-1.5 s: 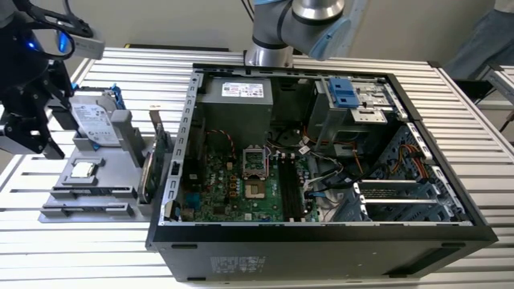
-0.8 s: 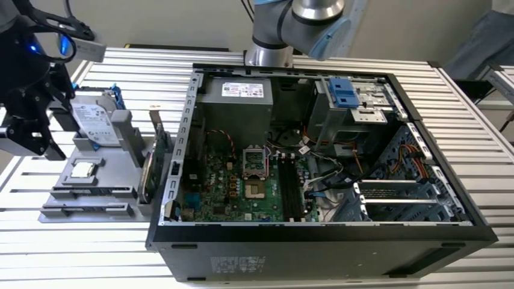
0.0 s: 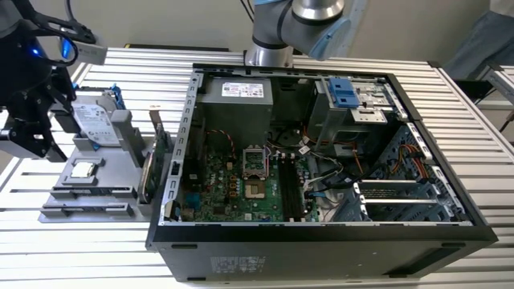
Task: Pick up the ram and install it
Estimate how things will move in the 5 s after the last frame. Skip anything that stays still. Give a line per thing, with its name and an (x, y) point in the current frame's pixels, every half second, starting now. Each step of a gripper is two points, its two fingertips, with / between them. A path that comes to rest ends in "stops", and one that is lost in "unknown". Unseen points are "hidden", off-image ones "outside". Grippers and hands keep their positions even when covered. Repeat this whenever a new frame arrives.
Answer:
gripper: (74, 118)/(52, 165) (75, 120)/(53, 166) (75, 121)/(53, 167) (76, 122)/(54, 168) (77, 123)/(55, 169) (78, 124)/(55, 170) (78, 125)/(56, 171) (79, 126)/(57, 172) stops

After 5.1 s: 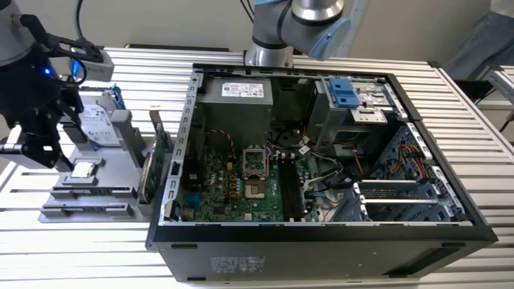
gripper: (81, 129)/(59, 175) (81, 130)/(60, 176) (82, 131)/(61, 177) (82, 132)/(61, 177) (83, 133)/(63, 179) (84, 135)/(63, 181) (83, 137)/(63, 182) stops

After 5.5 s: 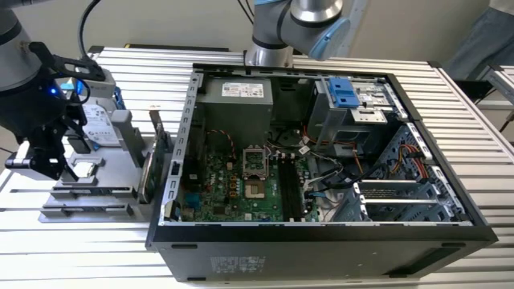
gripper: (84, 141)/(64, 185) (84, 141)/(65, 186) (85, 143)/(66, 188) (87, 145)/(67, 190) (86, 147)/(67, 191) (83, 148)/(63, 193) (83, 151)/(64, 195) (84, 153)/(65, 198) (84, 158)/(65, 203) (84, 163)/(65, 208) (85, 166)/(66, 212)

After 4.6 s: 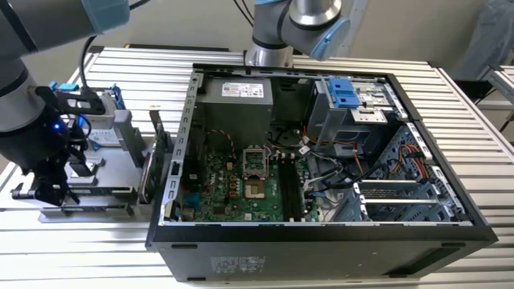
gripper: (85, 164)/(66, 209) (86, 167)/(67, 213) (87, 170)/(68, 216) (88, 173)/(70, 219) (88, 176)/(71, 222) (89, 178)/(72, 224) (90, 180)/(73, 226) (91, 182)/(74, 228) stops

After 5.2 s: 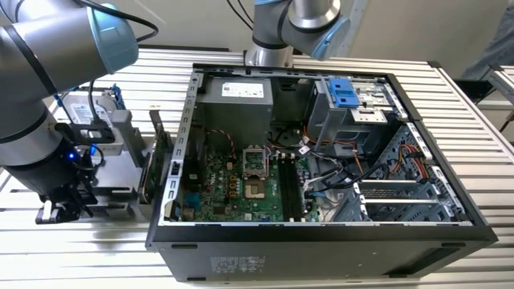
gripper: (93, 185)/(76, 231) (93, 186)/(77, 231) (88, 211)/(88, 211) stops

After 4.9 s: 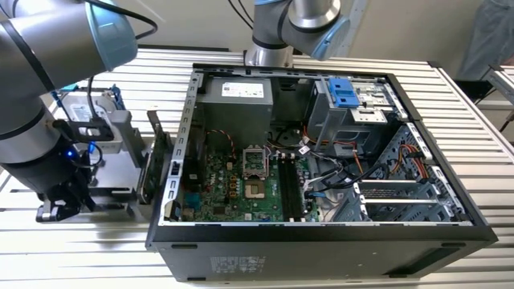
RAM stick: (84, 208) (83, 206) (81, 205) (80, 203) (79, 202) (77, 200) (76, 198) (74, 196) (72, 194) (71, 193) (70, 191)
gripper: (87, 209)/(87, 209) (85, 207)/(85, 207) (84, 206)/(84, 206) (83, 204)/(83, 204) (81, 203)/(81, 203) (80, 201)/(80, 201) (78, 199)/(78, 199) (76, 197)/(76, 197) (75, 195)/(75, 195) (73, 193)/(73, 193) (71, 191)/(71, 191)

